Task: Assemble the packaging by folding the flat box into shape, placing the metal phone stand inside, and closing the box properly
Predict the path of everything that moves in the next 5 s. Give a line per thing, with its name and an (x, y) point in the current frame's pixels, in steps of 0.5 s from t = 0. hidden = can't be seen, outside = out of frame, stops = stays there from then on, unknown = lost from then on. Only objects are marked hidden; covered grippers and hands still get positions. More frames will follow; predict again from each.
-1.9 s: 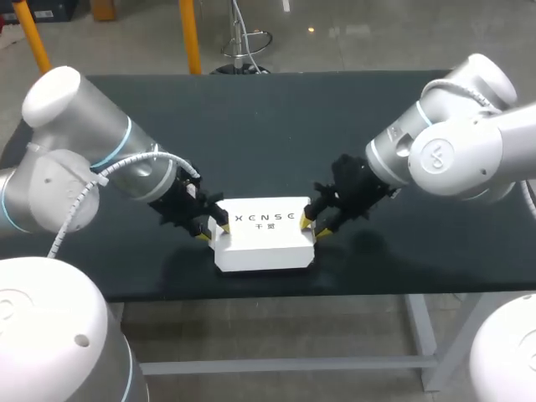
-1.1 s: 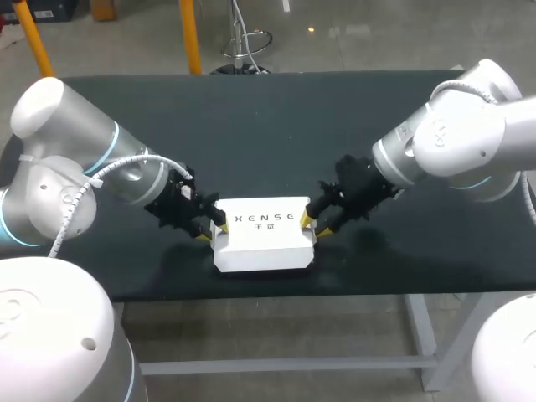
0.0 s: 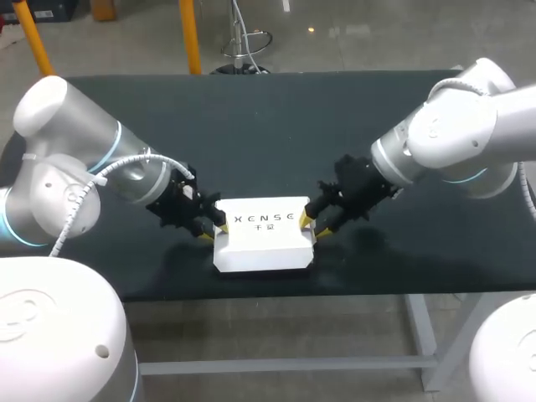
robot's left gripper: (215, 230) (216, 230) (218, 231) (217, 231) (219, 230) (219, 227) (218, 223) (219, 220) (218, 216) (218, 212) (220, 209)
robot's right gripper: (313, 228) (315, 231) (312, 232) (312, 232) (313, 228) (313, 226) (312, 223) (312, 220) (312, 216) (312, 210) (312, 207)

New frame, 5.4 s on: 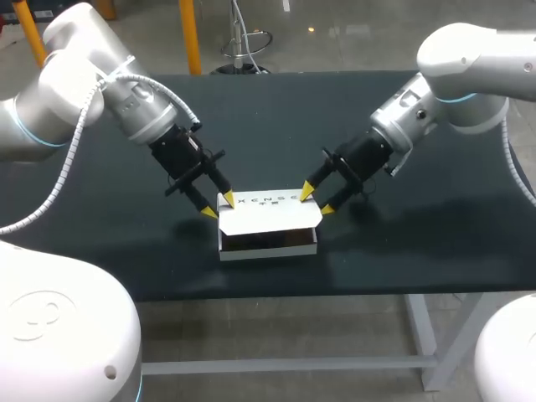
robot's left gripper: (221, 207) (222, 203) (221, 198) (220, 193) (222, 188) (222, 187) (222, 186) (220, 189) (219, 194) (219, 201) (218, 202)
robot's right gripper: (314, 206) (314, 203) (313, 199) (311, 195) (309, 192) (307, 191) (307, 190) (306, 191) (305, 194) (305, 198) (304, 201)

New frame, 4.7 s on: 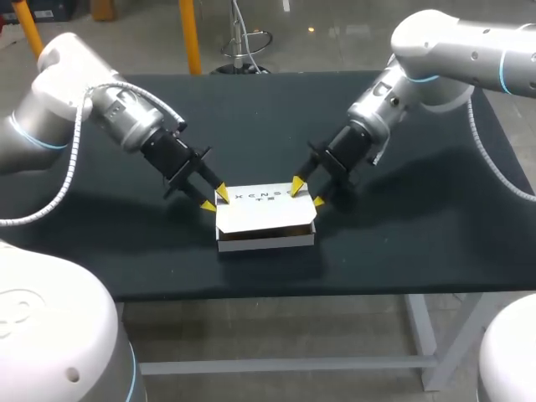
robot's left gripper: (219, 203) (217, 200) (213, 197) (214, 185) (220, 181) (218, 184) (228, 196) (235, 207) (237, 209) (239, 215) (240, 213)

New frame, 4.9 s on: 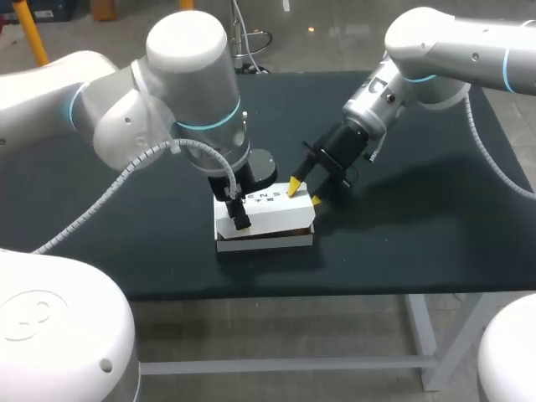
robot's left gripper: (240, 214) (242, 213) (243, 216) (244, 218) (244, 219) (243, 220) (244, 223) stops
robot's right gripper: (302, 200) (302, 200) (302, 200) (302, 201) (307, 203) (316, 202) (317, 203) (312, 207) (311, 206) (310, 214) (309, 215)

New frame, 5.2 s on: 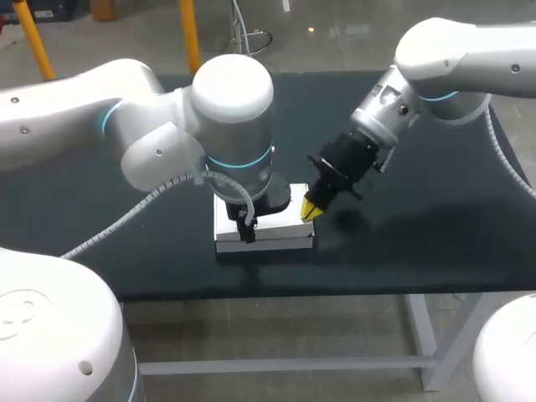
robot's left gripper: (246, 226) (240, 220) (220, 216) (225, 222) (226, 228) (228, 225) (228, 227) (233, 223) (247, 224) (250, 225) (263, 239)
robot's right gripper: (309, 216) (308, 217) (308, 218) (308, 219) (308, 224) (307, 223) (308, 226) (311, 217) (342, 195) (354, 192) (380, 180)

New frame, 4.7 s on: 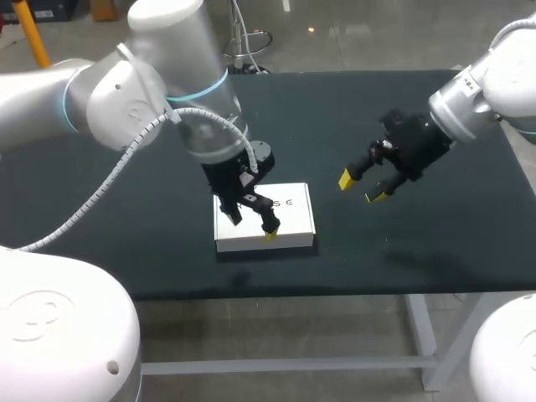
white cardboard box: (263, 218) (263, 218) (263, 218) (263, 218) (262, 214) (260, 200) (257, 177) (253, 152) (247, 131) (244, 117) (243, 113)
robot's left gripper: (252, 225) (268, 250) (266, 260) (265, 256) (263, 245) (260, 227) (258, 201) (253, 173) (246, 150) (239, 135) (242, 132)
robot's right gripper: (360, 191) (392, 178) (396, 183) (410, 176) (415, 173) stops

